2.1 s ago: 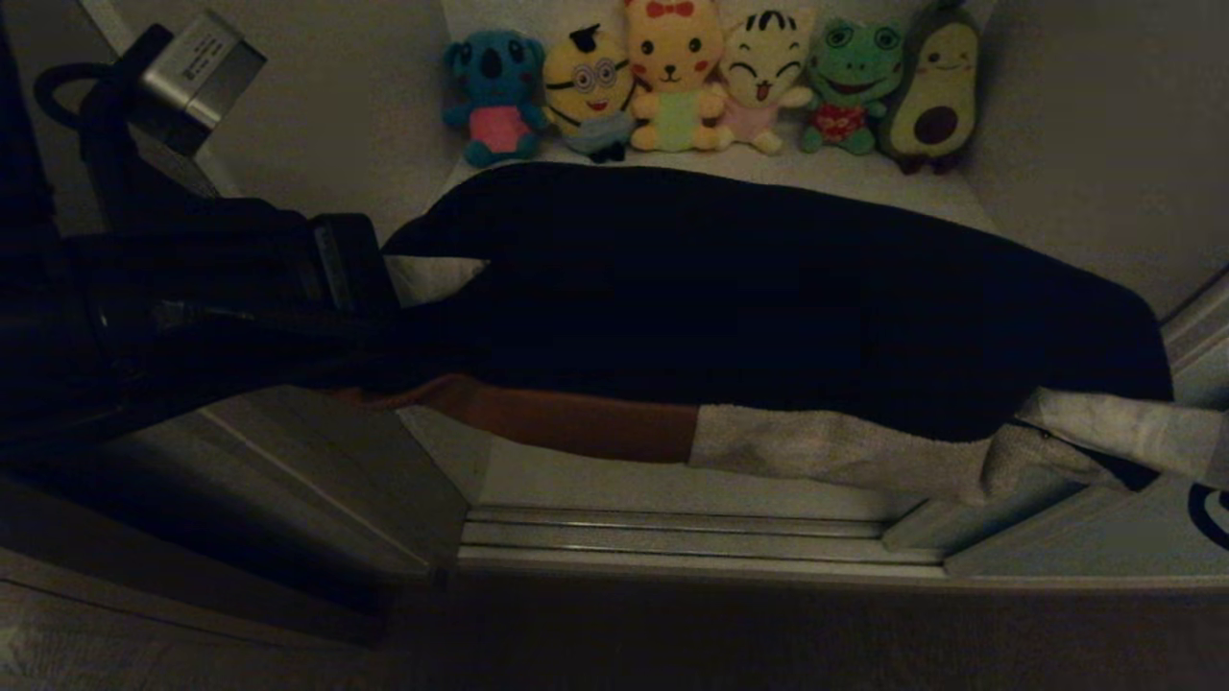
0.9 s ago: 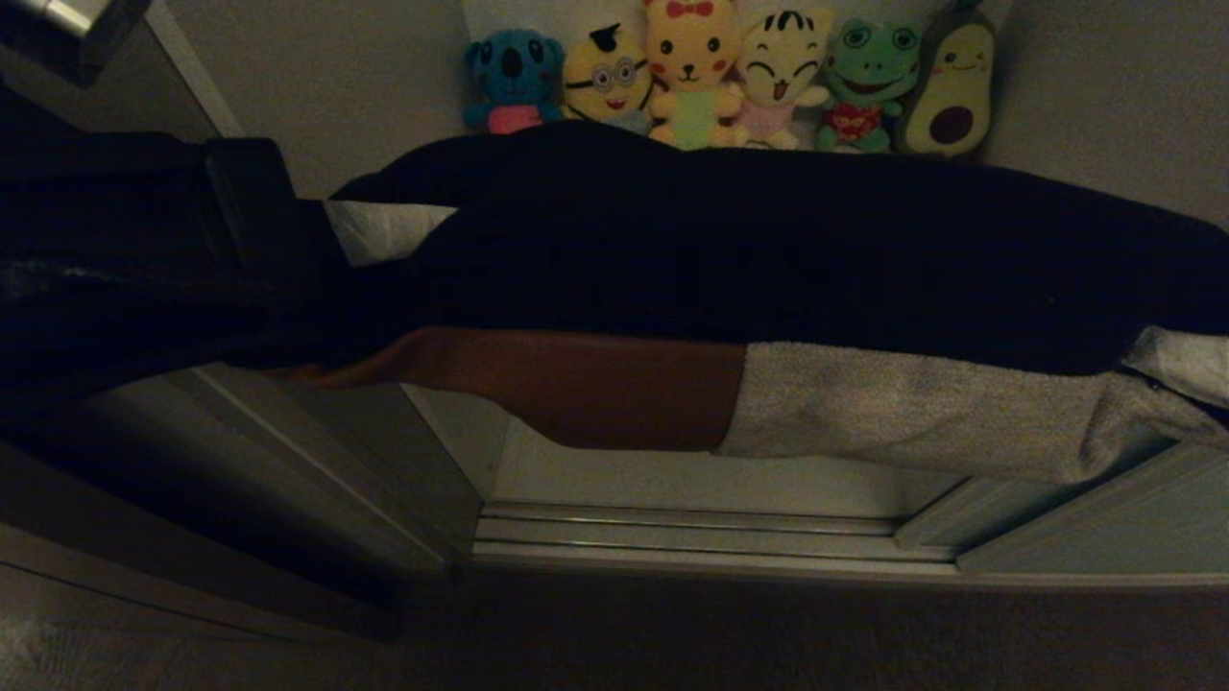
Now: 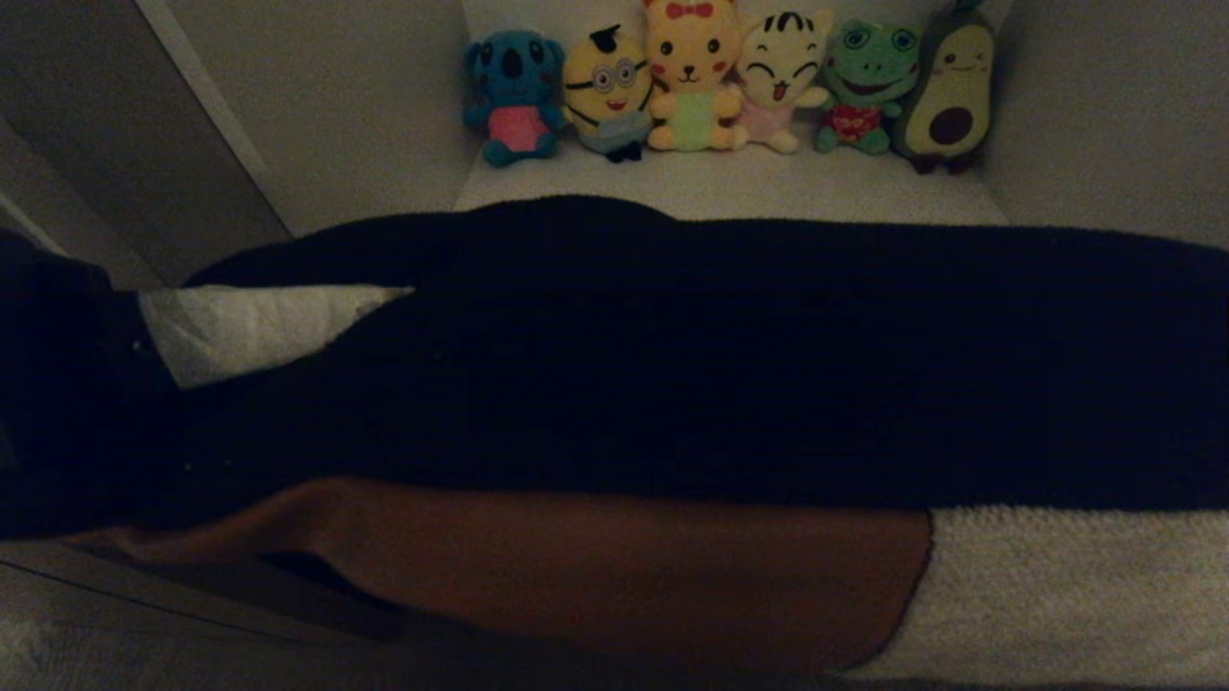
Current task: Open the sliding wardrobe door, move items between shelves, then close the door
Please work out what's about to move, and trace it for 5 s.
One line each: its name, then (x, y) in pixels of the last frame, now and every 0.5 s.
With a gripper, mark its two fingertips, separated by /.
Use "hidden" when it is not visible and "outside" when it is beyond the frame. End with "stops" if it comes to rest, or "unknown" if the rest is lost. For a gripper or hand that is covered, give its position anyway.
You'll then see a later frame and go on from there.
patchwork cushion with dark back: (826, 461) (836, 484) (844, 489) (846, 483) (848, 477) (848, 471) (846, 465) (845, 462) (843, 471) (841, 479) (840, 490)
robot's left gripper: (396, 307)/(400, 307) (443, 378)/(447, 380) (537, 364)/(543, 364) (592, 385)/(598, 386) (605, 397)/(611, 397) (597, 397)/(603, 397) (598, 405)/(604, 405) (598, 396)/(604, 396) (598, 397)/(605, 397) (597, 405)/(603, 406) (598, 414)/(605, 414)
robot's right gripper: outside outside outside (1128, 474)/(1125, 474) (1103, 484)/(1101, 484) (1101, 477)/(1099, 477) (1106, 475)/(1104, 475) (1116, 480)/(1114, 481) (1114, 483)/(1111, 484) (1109, 487)/(1106, 487) (1092, 514)/(1090, 513)

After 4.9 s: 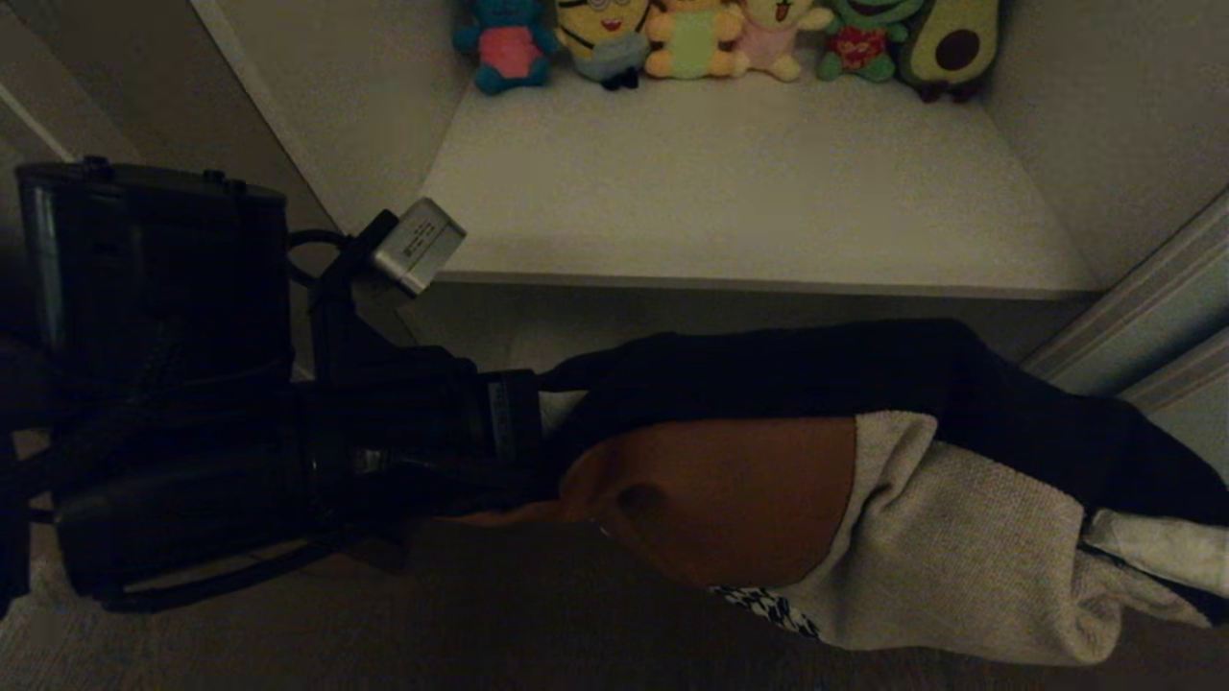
patchwork cushion with dark back: (841, 486) (836, 502) (833, 523) (826, 535) (810, 528) (798, 492) (760, 403) (725, 353) (710, 325) (724, 322) (766, 330)
robot's left gripper: (599, 409)/(605, 409) (595, 433)/(601, 433) (592, 446)/(598, 447) (591, 451)/(597, 452) (596, 444)/(602, 445) (592, 414)/(598, 414) (585, 323)/(591, 322) (576, 260)/(582, 259) (559, 213)/(564, 212) (549, 190)/(555, 188) (578, 306)/(584, 306)
robot's right gripper: (1099, 506)/(1097, 506) (1082, 531)/(1080, 530) (1083, 586)/(1081, 584) (1075, 617)/(1074, 614) (1049, 618)/(1049, 616) (1001, 570)/(1002, 569) (947, 438)/(949, 438) (945, 342)/(948, 343) (944, 287)/(948, 288) (985, 247)/(988, 249) (961, 366)/(964, 367)

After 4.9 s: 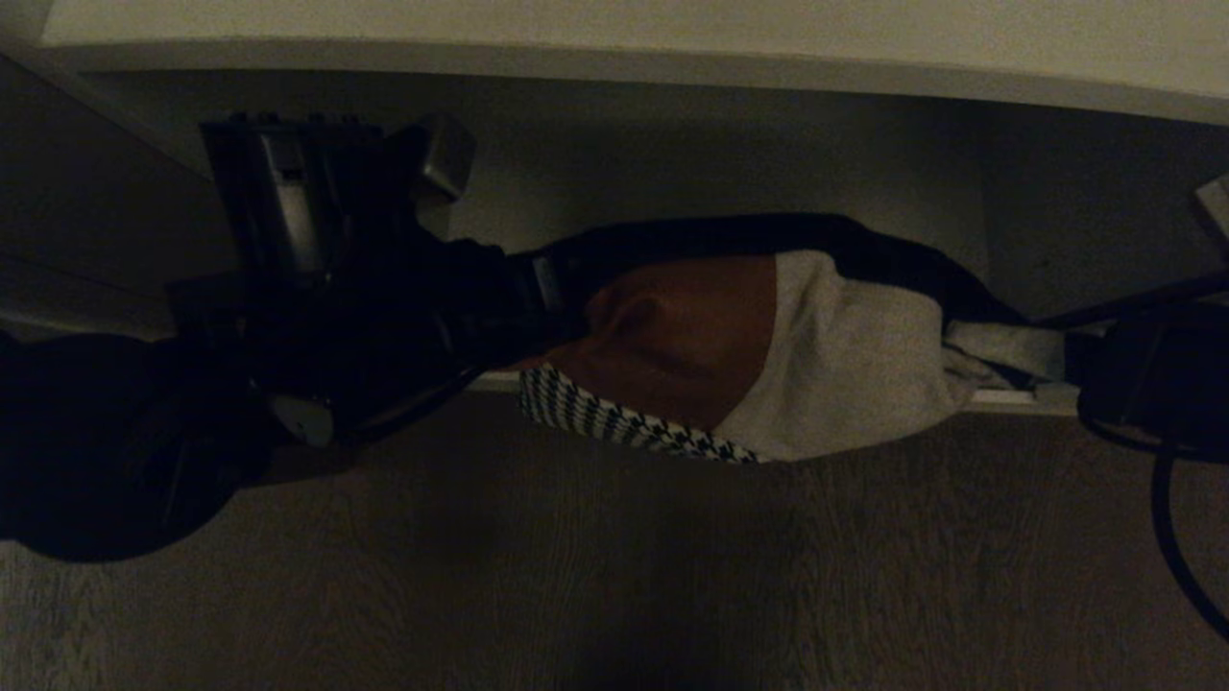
patchwork cushion with dark back: (753, 342) (801, 296) (835, 280) (841, 343) (837, 368) (840, 266) (831, 261) (817, 301) (802, 349) (797, 384) (807, 381)
robot's left gripper: (574, 272)/(580, 271) (568, 256)/(574, 254) (568, 197)/(575, 196) (554, 242)/(560, 242) (555, 292)/(561, 293) (576, 167)/(583, 165) (598, 153)/(604, 153) (611, 220)/(616, 220) (585, 358)/(589, 360) (555, 363)/(560, 365) (546, 318)/(550, 319)
robot's right gripper: (970, 325)/(973, 327) (1004, 327)/(1007, 328) (1214, 222)/(1211, 224) (1182, 428)/(1177, 426) (1181, 470)/(1176, 466) (1170, 285)/(1165, 284) (1071, 267)/(1069, 268) (1025, 306)/(1024, 306) (1020, 399)/(1018, 399) (1038, 449)/(1035, 447) (1103, 455)/(1098, 453)

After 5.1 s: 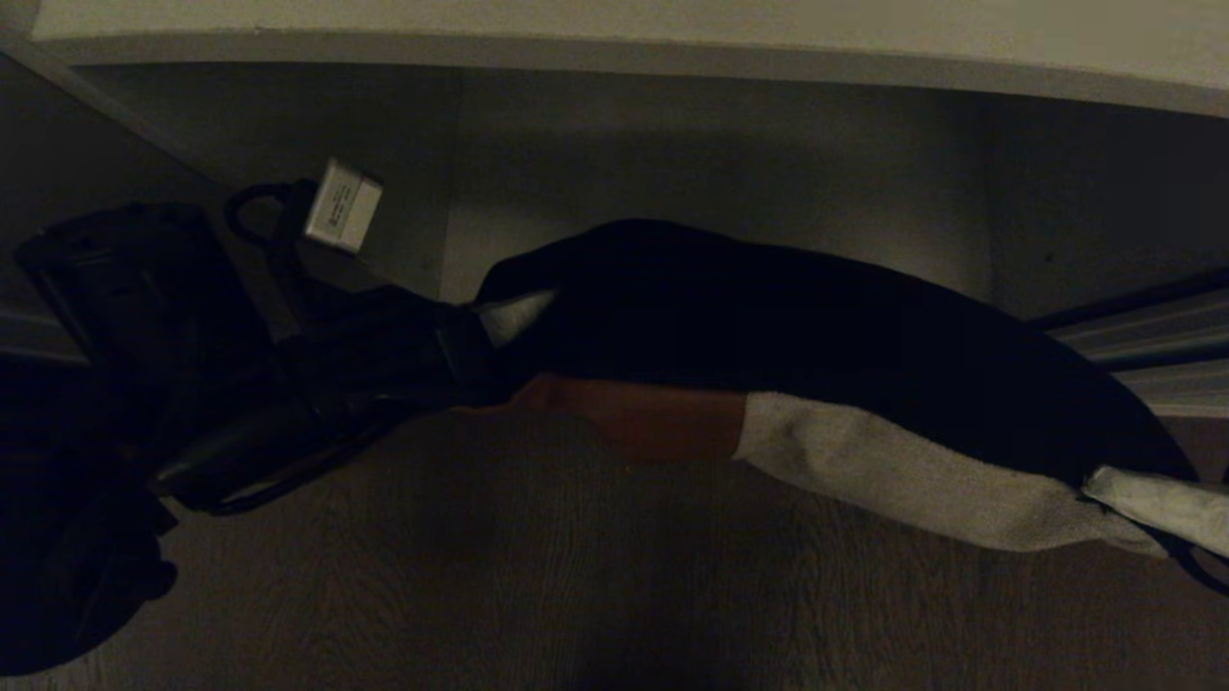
patchwork cushion with dark back: (810, 378) (815, 362) (818, 356) (818, 361) (819, 366) (812, 333) (825, 266) (837, 214) (822, 211) (798, 312) (757, 356)
robot's left gripper: (546, 308)/(551, 309) (537, 270)/(541, 269) (538, 274)/(543, 273) (538, 278)/(543, 278) (538, 281)/(542, 280) (541, 261)/(546, 261) (531, 172)/(536, 171) (527, 123)/(531, 122) (553, 141)/(558, 141) (563, 266)/(566, 267) (557, 322)/(560, 323)
robot's right gripper: (1108, 459)/(1103, 457) (1118, 436)/(1113, 435) (1134, 437)/(1129, 436) (1133, 441)/(1128, 440) (1131, 443)/(1126, 442) (1114, 418)/(1109, 418) (1160, 314)/(1154, 315) (1218, 255)/(1210, 258) (1122, 240)/(1117, 242) (1053, 342)/(1049, 343) (1025, 406)/(1021, 406)

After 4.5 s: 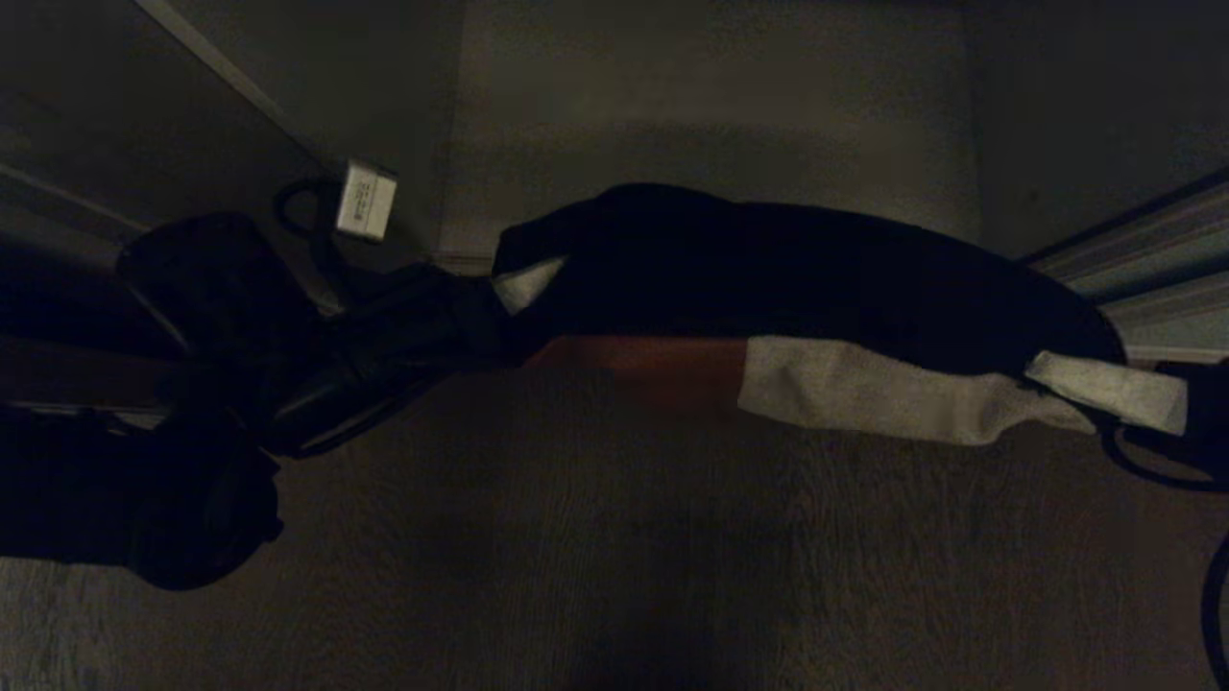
patchwork cushion with dark back: (797, 319) (754, 359) (710, 400) (672, 417) (658, 348) (665, 310) (661, 279) (649, 257) (647, 245) stops
robot's left gripper: (562, 272)/(565, 273) (556, 329)/(559, 329) (538, 363)/(541, 363) (517, 338)/(521, 338) (527, 280)/(530, 279) (552, 193)/(556, 192) (564, 165)/(568, 164) (540, 117)/(544, 115) (550, 115)/(555, 113) stops
robot's right gripper: (1050, 350)/(1046, 350) (1024, 411)/(1020, 411) (1010, 465)/(1006, 464) (985, 480)/(984, 480) (973, 479)/(972, 479) (927, 487)/(926, 487) (863, 484)/(862, 484) (805, 462)/(805, 463) (762, 459)/(762, 460) (742, 459)/(743, 460) (742, 433)/(743, 434)

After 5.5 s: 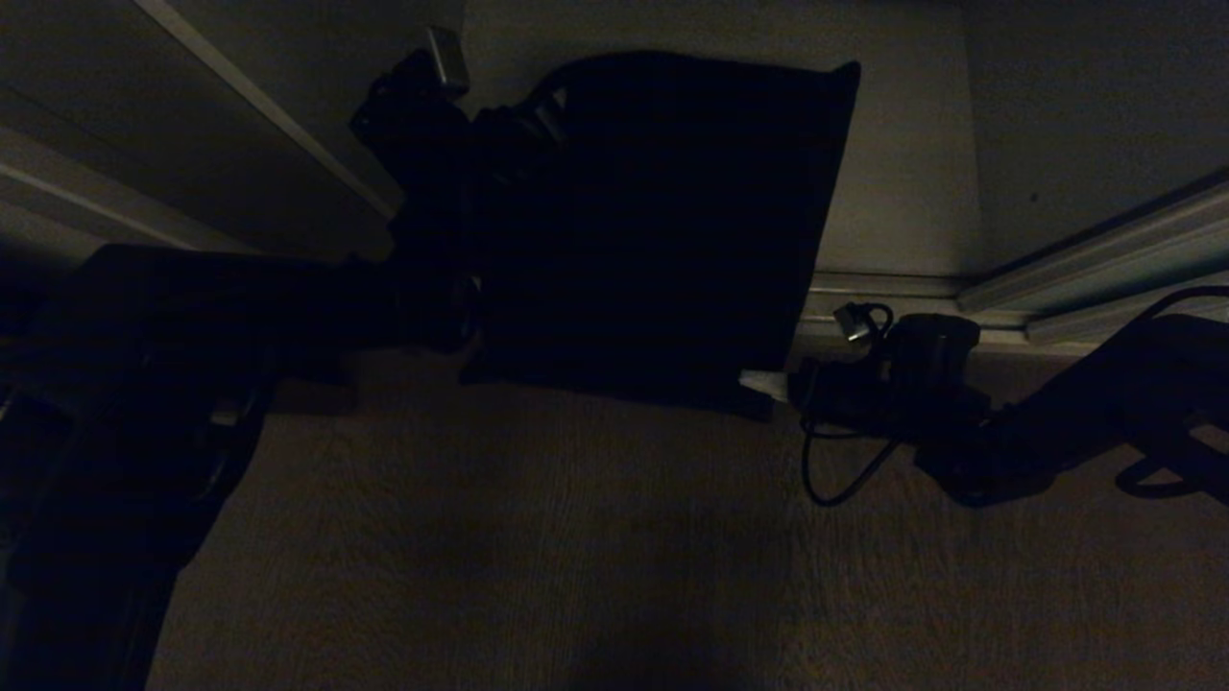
patchwork cushion with dark back: (653, 230) (653, 164) (663, 191) (657, 201) (660, 205) (660, 220) (654, 239) stops
robot's left gripper: (550, 92)/(554, 90) (530, 36)/(534, 34) (553, 67)/(558, 65) (539, 87)/(544, 85) (532, 108)/(538, 107) (527, 116)/(533, 115) (497, 117)/(557, 107) (518, 138)/(586, 130) (576, 249)/(577, 249) (574, 408)/(575, 408) (579, 443)/(581, 444)
robot's right gripper: (758, 377)/(759, 377) (774, 368)/(774, 369) (785, 373)/(785, 373) (807, 368)/(808, 368) (808, 378)/(808, 378) (807, 385)/(807, 386) (806, 390)/(807, 390) (811, 391)/(812, 391) (816, 391)/(817, 391) (819, 388)/(819, 388) (826, 378)/(826, 378)

